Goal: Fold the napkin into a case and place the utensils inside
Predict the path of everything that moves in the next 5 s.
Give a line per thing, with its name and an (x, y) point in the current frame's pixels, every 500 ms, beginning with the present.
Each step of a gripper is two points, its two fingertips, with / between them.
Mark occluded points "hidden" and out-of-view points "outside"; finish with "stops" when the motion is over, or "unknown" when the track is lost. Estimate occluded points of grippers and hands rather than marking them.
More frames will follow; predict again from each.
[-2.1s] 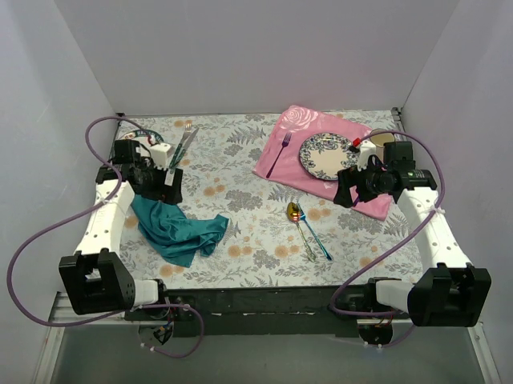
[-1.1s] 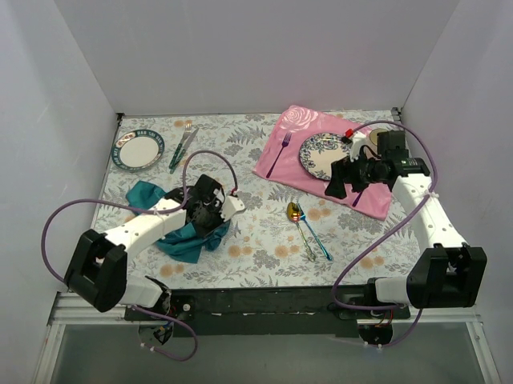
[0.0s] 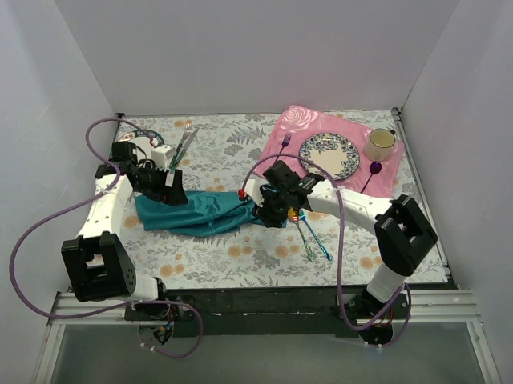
teal cloth napkin: (204, 213) (204, 213) (204, 213) (204, 213) (204, 213) (206, 211) (211, 208) (215, 206) (215, 206) (215, 206) (214, 202)
robot's left gripper: (168, 195)/(188, 201) (157, 211)/(177, 219) (169, 222)/(183, 243) (188, 222)/(197, 245) (193, 223)/(201, 244) (191, 225)/(192, 227) (180, 183)/(185, 187) (165, 196)/(182, 211) (175, 212)/(189, 230) (180, 212)/(189, 226) (186, 211)/(187, 212)
robot's right gripper: (266, 226)/(268, 216) (275, 231)/(278, 219) (274, 224)/(274, 224) (269, 227)/(273, 209) (276, 225)/(276, 223) (272, 213)/(272, 213) (270, 183)/(270, 183) stops

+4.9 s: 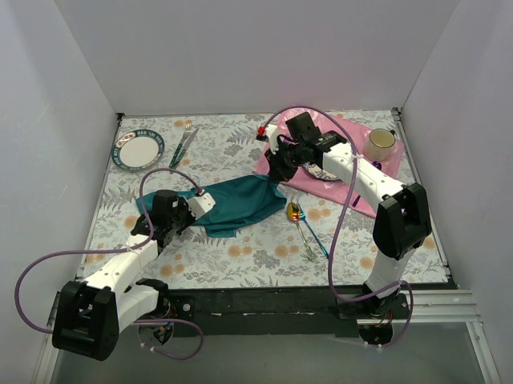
teal cloth napkin: (215, 206) (211, 179) (200, 166) (190, 202) (212, 209) (209, 201) (210, 204) (210, 204) (208, 204) (208, 207) (208, 208)
robot's left gripper: (186, 213)/(187, 215) (159, 170)/(161, 171) (104, 146)/(107, 146) (94, 145)/(97, 145) (128, 153)/(131, 153) (135, 150)/(143, 150) (130, 176)/(148, 180) (148, 232)/(162, 237) (136, 243)/(150, 248) (130, 250)/(144, 256) (126, 230)/(141, 235)
robot's right gripper: (270, 180)/(270, 180) (278, 171)/(278, 171) (281, 135)/(281, 135) (276, 129)/(276, 129) (265, 135)/(265, 135) (252, 134)/(268, 117) (269, 171)/(274, 161) (273, 222)/(275, 216) (269, 249)/(270, 244) (271, 267)/(271, 260) (265, 236)/(268, 229)

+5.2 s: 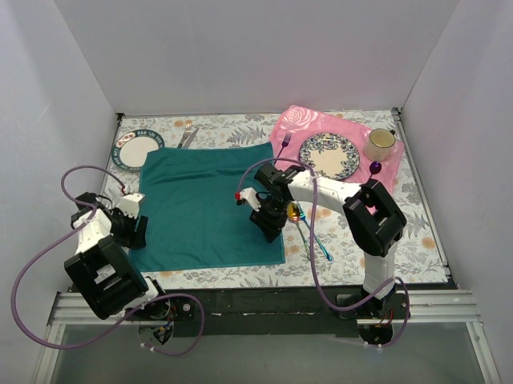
teal cloth napkin: (208, 209) (208, 210) (208, 212) (208, 212) (208, 212) (208, 212) (208, 212) (208, 212) (206, 213) (205, 223) (206, 230)
robot's left gripper: (130, 239)/(145, 244) (130, 253)/(144, 260) (119, 225)/(138, 234) (105, 169)/(128, 169) (112, 164)/(134, 162) (118, 162)/(140, 161) (118, 160)/(140, 160) (118, 163)/(141, 163) (118, 166)/(141, 166) (104, 186)/(128, 184) (106, 201)/(129, 210)
robot's right gripper: (268, 242)/(271, 235) (273, 262)/(275, 255) (265, 235)/(268, 227) (260, 150)/(272, 142) (266, 152)/(281, 145) (265, 152)/(277, 146) (265, 152)/(275, 147) (267, 148)/(270, 147) (249, 157)/(249, 157) (246, 216)/(246, 216) (261, 215)/(261, 215)

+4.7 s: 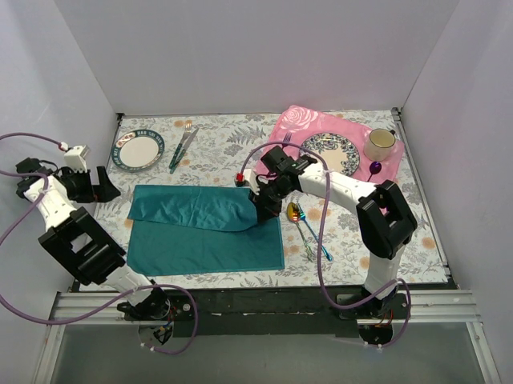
robot's left gripper: (97, 191)/(121, 192) (107, 202)/(130, 211) (112, 210)/(139, 212) (123, 220)/(132, 219) (128, 224)/(136, 223) (129, 223)/(134, 223) (132, 221)/(134, 220) (129, 217)/(131, 217) (143, 252)/(145, 253) (137, 263)/(139, 263) (130, 257)/(132, 257)
robot's right gripper: (258, 222)/(258, 222) (263, 212)/(263, 212) (266, 212)/(266, 212) (267, 213)/(267, 213) (266, 215)/(266, 215) (266, 214)/(266, 214) (265, 214)/(265, 214) (264, 210)/(264, 210) (271, 243)/(271, 243) (273, 253)/(273, 253) (269, 242)/(269, 242)

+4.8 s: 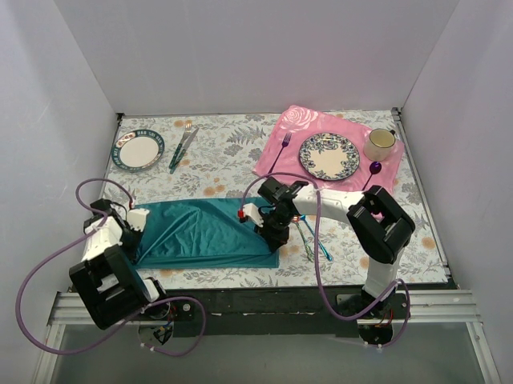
teal cloth napkin: (207, 234) (203, 220) stops
robot's left gripper: (132, 261)/(134, 262) (133, 243)/(135, 244) (124, 225)/(126, 226) (122, 240)/(124, 240) (125, 247)/(127, 247) (121, 240)/(123, 240) (124, 247)/(126, 248) (124, 249)/(126, 249) (118, 246)/(131, 249) (120, 237)/(134, 239) (127, 245)/(138, 247)
robot's right gripper: (272, 249)/(272, 249) (269, 226)/(269, 226) (267, 220)/(267, 220) (270, 228)/(270, 228) (272, 233)/(272, 233) (271, 233)/(271, 233) (270, 234)/(270, 234) (271, 235)/(271, 235) (270, 239)/(271, 233) (260, 221)/(261, 217) (265, 228)/(266, 227)

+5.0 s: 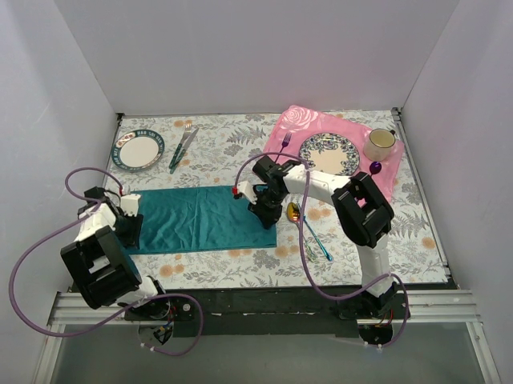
robot's left gripper: (127, 245)/(138, 247) (118, 207)/(145, 213) (132, 157)/(152, 159) (161, 184)/(173, 175) (180, 187)/(189, 176) (183, 190)/(190, 177) (183, 193)/(190, 179) (180, 194)/(187, 179) stops
robot's right gripper: (265, 229)/(265, 228) (258, 224)/(259, 216) (223, 144)/(234, 124) (206, 186)/(218, 180) (196, 187)/(205, 188) (195, 193)/(203, 197) (202, 194)/(209, 200) (212, 194)/(218, 202) (223, 192)/(228, 202) (225, 189)/(230, 200) (236, 187)/(241, 199)

